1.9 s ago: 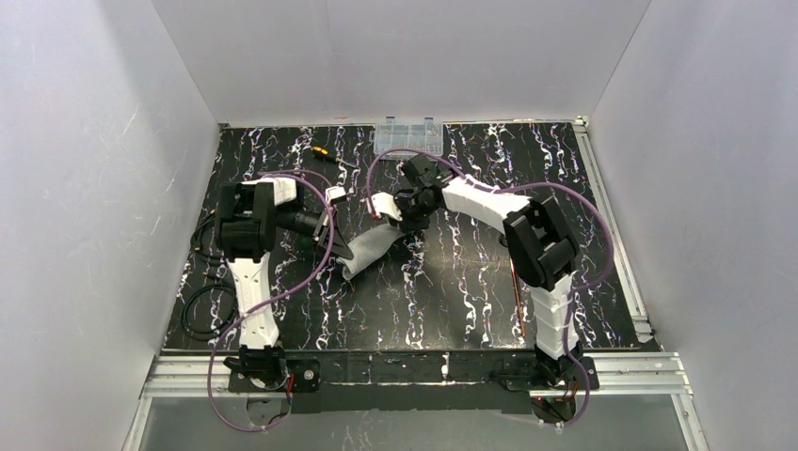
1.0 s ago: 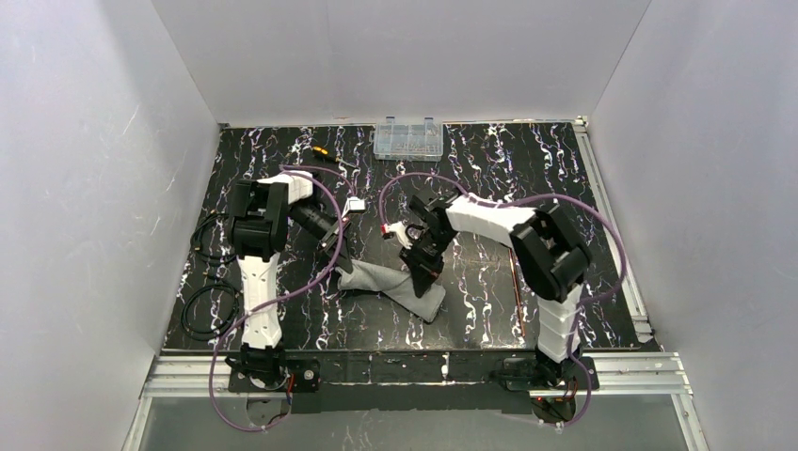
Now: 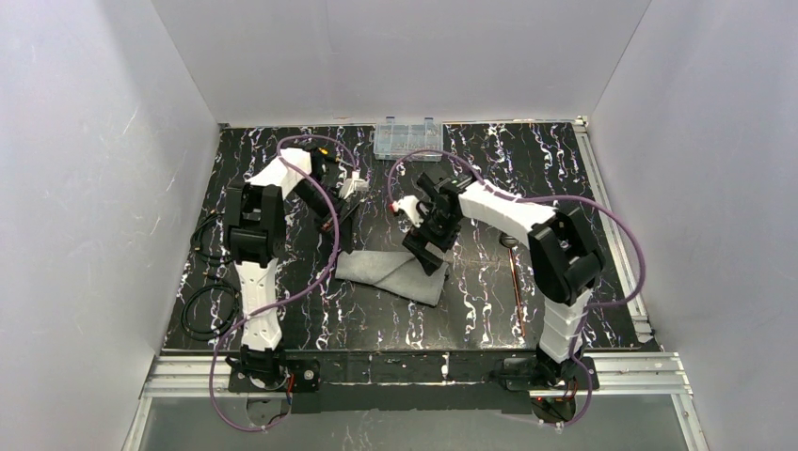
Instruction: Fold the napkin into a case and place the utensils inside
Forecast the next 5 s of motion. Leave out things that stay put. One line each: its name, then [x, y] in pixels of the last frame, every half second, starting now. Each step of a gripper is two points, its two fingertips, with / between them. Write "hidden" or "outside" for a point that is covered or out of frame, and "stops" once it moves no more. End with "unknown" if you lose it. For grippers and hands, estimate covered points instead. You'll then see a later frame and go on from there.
left gripper: [340, 250]/[352, 247] [340, 255]/[350, 249] [342, 261]/[350, 255] [347, 271]/[356, 265] [343, 272]/[355, 263] [326, 237]/[350, 225] [324, 225]/[343, 217] [319, 217]/[338, 207] stops
right gripper: [418, 267]/[431, 275] [415, 275]/[425, 280] [414, 282]/[420, 284] [417, 284]/[424, 287] [417, 283]/[426, 286] [435, 223]/[446, 224] [507, 218]/[520, 227] [503, 242]/[519, 250] [497, 239]/[512, 246] [496, 232]/[505, 235] [491, 227]/[498, 229]

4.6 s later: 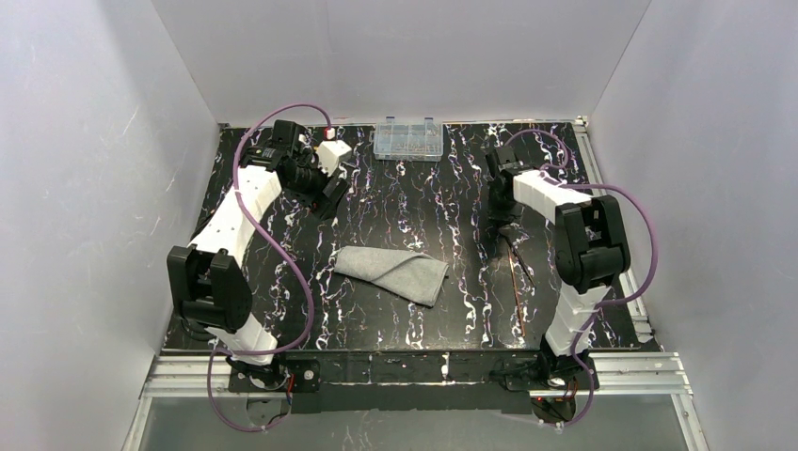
black spoon: [517, 257] [514, 253] [511, 249] [474, 217] [413, 163] [369, 142] [363, 162] [358, 164] [357, 168] [364, 179] [369, 184]
left gripper: [320, 219]/[338, 209] [320, 221]/[338, 211] [320, 222]/[339, 213] [334, 223]/[345, 210] [358, 224]/[354, 202] [358, 223]/[349, 185] [355, 225]/[352, 184] [357, 215]/[356, 197] [346, 197]/[346, 191] [340, 181]/[337, 175] [342, 173]/[338, 166]
right gripper: [495, 229]/[503, 232] [490, 226]/[497, 229] [485, 223]/[491, 226] [456, 191]/[460, 195] [410, 139]/[412, 144] [384, 113]/[385, 119] [381, 132]/[382, 139] [376, 138]/[377, 145] [378, 148]/[380, 154] [393, 170]/[397, 177] [400, 186]/[405, 195]

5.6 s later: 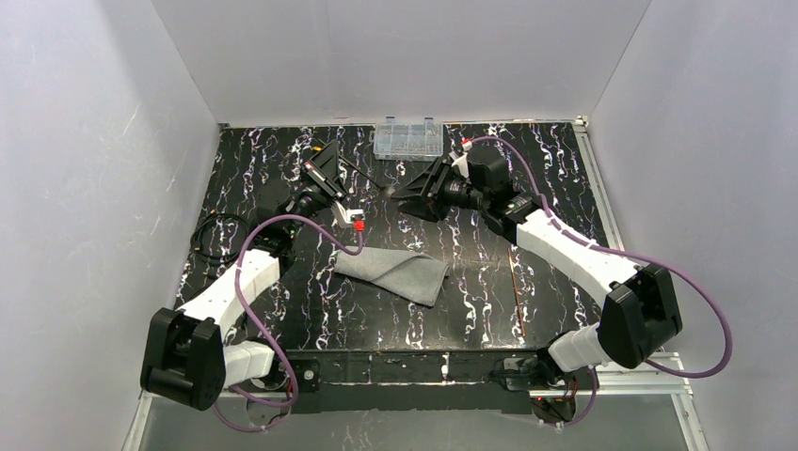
black spoon: [367, 176] [367, 176] [369, 182] [387, 202] [417, 249] [436, 286] [433, 282] [427, 275] [421, 272] [413, 270] [406, 269]
left gripper: [340, 162]/[335, 156] [338, 161]/[333, 154] [339, 163]/[334, 157] [337, 177]/[327, 160] [336, 223]/[335, 210] [337, 261]/[346, 259] [338, 262]/[346, 260] stops
right gripper: [393, 192]/[400, 207] [388, 197]/[394, 204] [384, 192]/[387, 198] [407, 210]/[411, 216] [443, 254]/[447, 259] [465, 289]/[469, 294] [461, 287]/[464, 292] [454, 280]/[458, 285] [447, 277]/[451, 282] [439, 275]/[442, 281] [429, 275]/[434, 282]

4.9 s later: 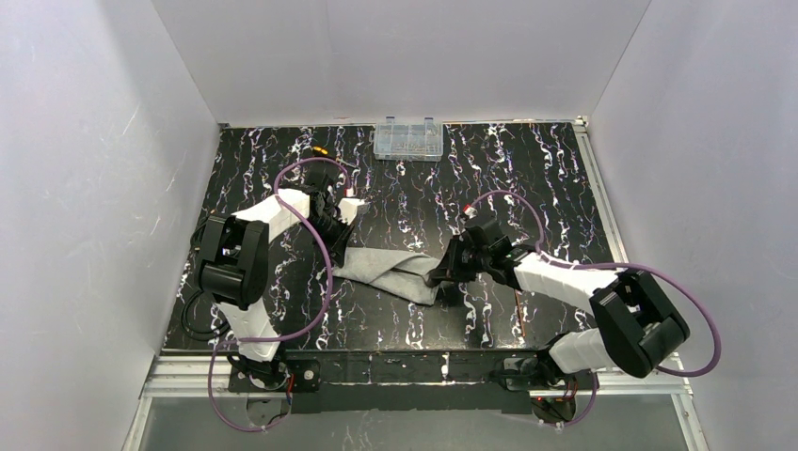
thin copper chopstick: [516, 295] [516, 295] [516, 295] [506, 280] [497, 264] [487, 249] [414, 204] [382, 192] [377, 193] [365, 227] [371, 255]
left gripper: [337, 267]/[343, 264] [337, 267]/[343, 264] [339, 259]/[349, 257] [340, 248]/[348, 243] [340, 237]/[348, 230] [340, 226]/[347, 216] [380, 226]/[376, 205] [386, 223]/[377, 203] [375, 227]/[372, 219] [346, 247]/[350, 242] [345, 258]/[348, 252]
right gripper: [429, 275]/[433, 282] [429, 277]/[443, 287] [492, 256]/[508, 260] [492, 248]/[505, 251] [492, 240]/[501, 244] [491, 232]/[496, 236] [418, 184]/[422, 188] [385, 178]/[389, 182] [386, 178]/[390, 183] [409, 193]/[418, 198] [400, 221]/[411, 221]

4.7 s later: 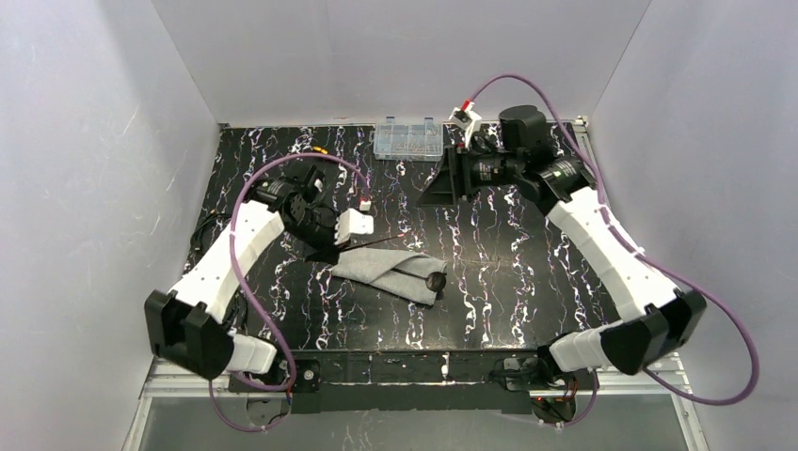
thin copper chopstick: [360, 245] [380, 264] [380, 257] [390, 260] [418, 269] [437, 278] [431, 285] [425, 291] [414, 286] [406, 281] [398, 283]
left gripper: [330, 257]/[334, 250] [358, 259]/[360, 254] [360, 252]/[362, 247] [354, 254]/[361, 248] [342, 257]/[354, 251] [338, 255]/[348, 253] [339, 259]/[347, 257] [339, 263]/[346, 261] [338, 266]/[345, 263] stops
right gripper: [416, 203]/[426, 204] [384, 238]/[397, 236] [385, 256]/[396, 254] [400, 264]/[405, 264] [431, 279]/[436, 281] [449, 288]/[454, 289] [441, 294]/[446, 294] [434, 299]/[439, 299] [425, 296]/[430, 296] [417, 291]/[423, 292] [410, 294]/[416, 294]

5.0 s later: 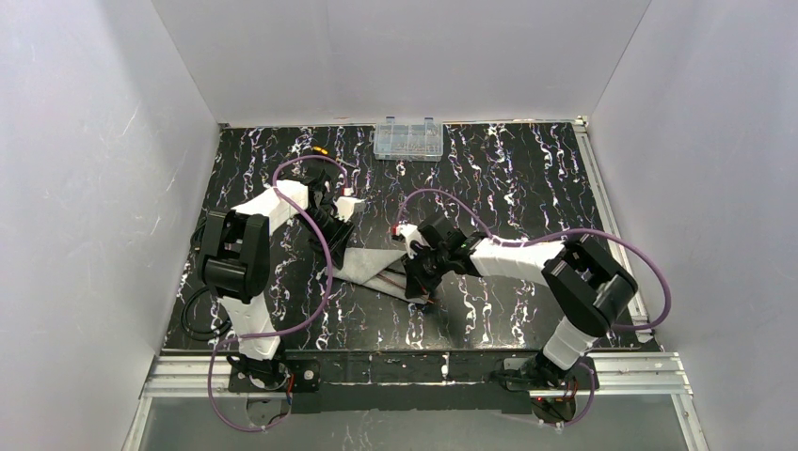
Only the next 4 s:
left gripper: [335, 269]/[343, 267] [334, 269]/[342, 267] [333, 259]/[342, 257] [331, 249]/[342, 247] [329, 240]/[342, 237] [314, 243]/[330, 239] [314, 256]/[327, 251] [309, 258]/[321, 252] [305, 257]/[318, 252]
right gripper: [409, 294]/[415, 294] [398, 292]/[407, 292] [405, 274]/[416, 278] [413, 255]/[426, 264] [420, 237]/[436, 250] [500, 228]/[519, 233] [524, 236]/[543, 246] [521, 247]/[539, 256] [513, 245]/[533, 252]

